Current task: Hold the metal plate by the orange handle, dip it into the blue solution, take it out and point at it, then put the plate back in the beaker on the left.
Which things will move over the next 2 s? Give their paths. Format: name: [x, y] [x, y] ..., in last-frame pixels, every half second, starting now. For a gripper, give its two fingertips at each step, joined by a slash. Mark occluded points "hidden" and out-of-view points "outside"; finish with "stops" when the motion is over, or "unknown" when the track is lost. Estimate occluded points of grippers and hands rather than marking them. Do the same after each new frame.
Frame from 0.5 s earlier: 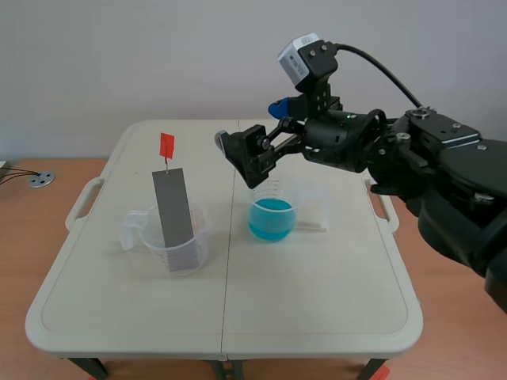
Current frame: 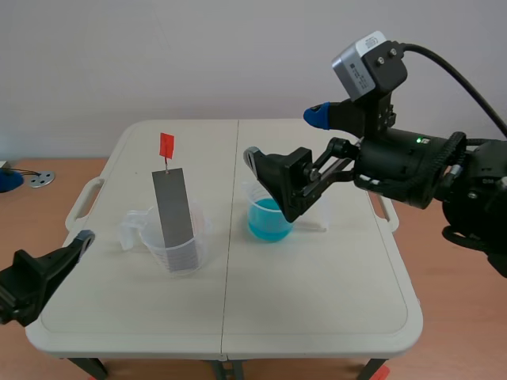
robot's left gripper: [12, 187]/[78, 233] [121, 170]/[177, 224] [125, 165]/[179, 221] [125, 166]/[179, 222] [124, 173]/[178, 228]
robot's right gripper: [254, 151]/[308, 117] [298, 189]/[354, 151] [307, 222]/[367, 180] [307, 228]/[366, 185] [307, 228]/[366, 185]

